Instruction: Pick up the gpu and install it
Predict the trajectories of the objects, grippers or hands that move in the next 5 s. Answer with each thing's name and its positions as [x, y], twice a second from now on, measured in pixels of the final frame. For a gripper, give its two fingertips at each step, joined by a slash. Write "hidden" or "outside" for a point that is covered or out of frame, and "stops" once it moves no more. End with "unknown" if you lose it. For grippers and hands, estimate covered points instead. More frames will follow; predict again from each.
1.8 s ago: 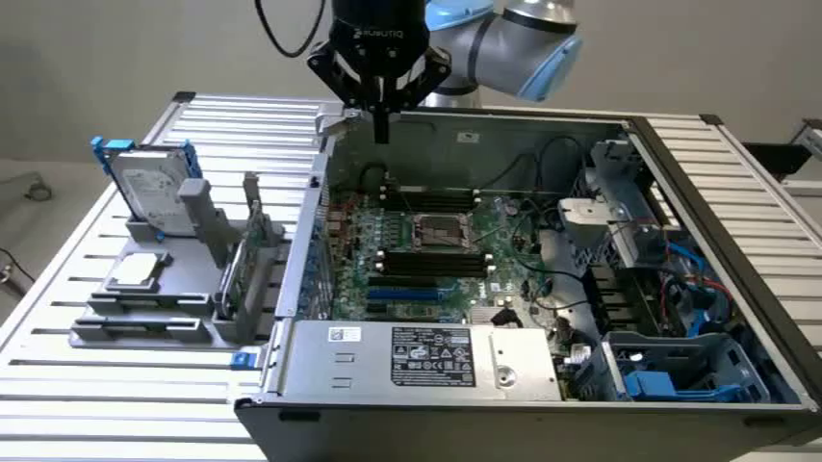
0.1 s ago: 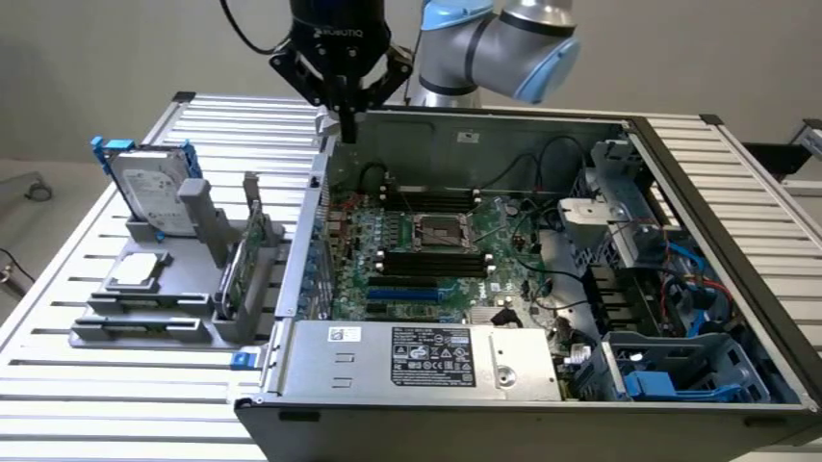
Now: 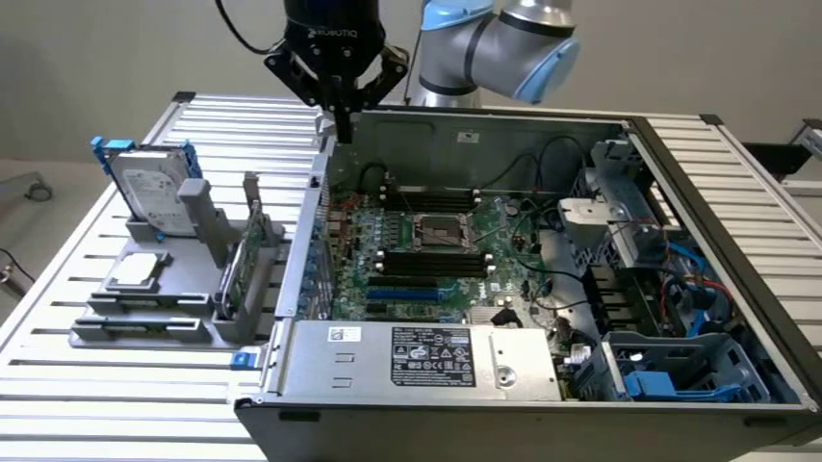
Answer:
gripper: [347, 138]/[347, 138] [325, 139]/[325, 139] [303, 141]/[303, 141] [281, 144]/[281, 144] [259, 146]/[259, 146] [238, 149]/[237, 149] [221, 152]/[220, 152] [217, 155]/[216, 155] stops

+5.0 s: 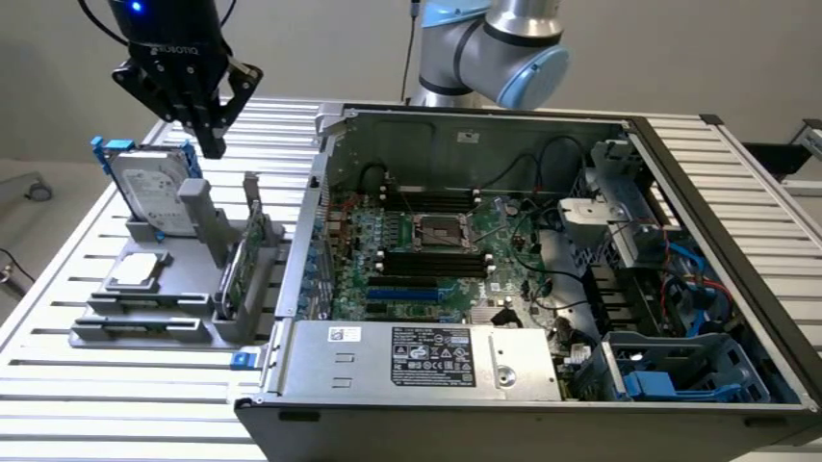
gripper: [217, 155]/[215, 155] [226, 156]/[205, 155] [231, 157]/[200, 155] [232, 164]/[201, 162] [233, 173]/[202, 172] [232, 187]/[202, 185] [231, 202]/[200, 201] [231, 214]/[200, 213] [233, 220]/[203, 219] [235, 226]/[205, 224] [237, 231]/[207, 230]

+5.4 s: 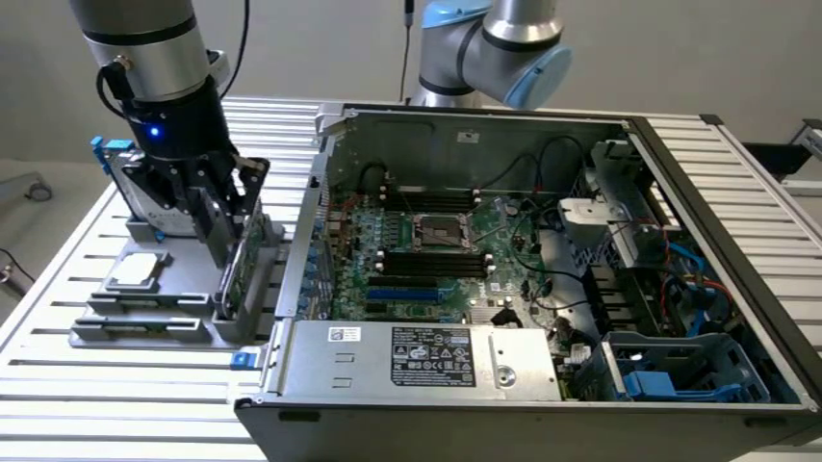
gripper: [238, 234]/[209, 233] [240, 239]/[211, 238] [242, 244]/[214, 242] [244, 249]/[216, 247] [246, 254]/[218, 253] [248, 257]/[221, 256] stops

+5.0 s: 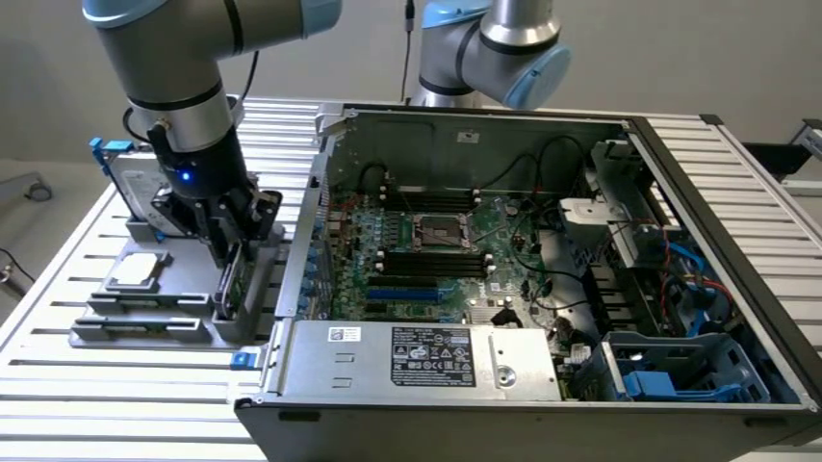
graphics card: [240, 259] [238, 261] [238, 262] [238, 262] [237, 261] [236, 261] [234, 256] [229, 247] [224, 237] [219, 225] [222, 212]
gripper: [252, 256]/[225, 255] [249, 256]/[229, 255] [246, 256]/[232, 256] [246, 256]/[232, 256] [246, 256]/[232, 256] [245, 254]/[231, 254] [243, 247]/[229, 247] [239, 235]/[224, 235] [234, 222]/[219, 221] [229, 207]/[213, 207] [229, 192]/[213, 191]

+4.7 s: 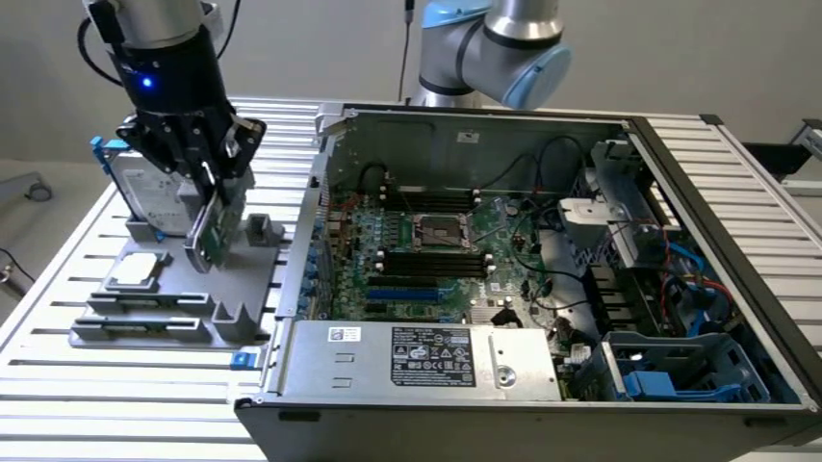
graphics card: [217, 219] [226, 208] [240, 193] [257, 180] [275, 169] [296, 161] [322, 162] [347, 167] [371, 173] [393, 180] [415, 187]
gripper: [228, 201]/[212, 201] [233, 186]/[217, 185] [249, 169]/[233, 168] [267, 151]/[250, 150] [287, 135]/[269, 134] [311, 133]/[293, 132] [334, 134]/[316, 133] [358, 138]/[341, 138] [382, 146]/[365, 145] [404, 154]/[388, 153] [427, 162]/[410, 161]

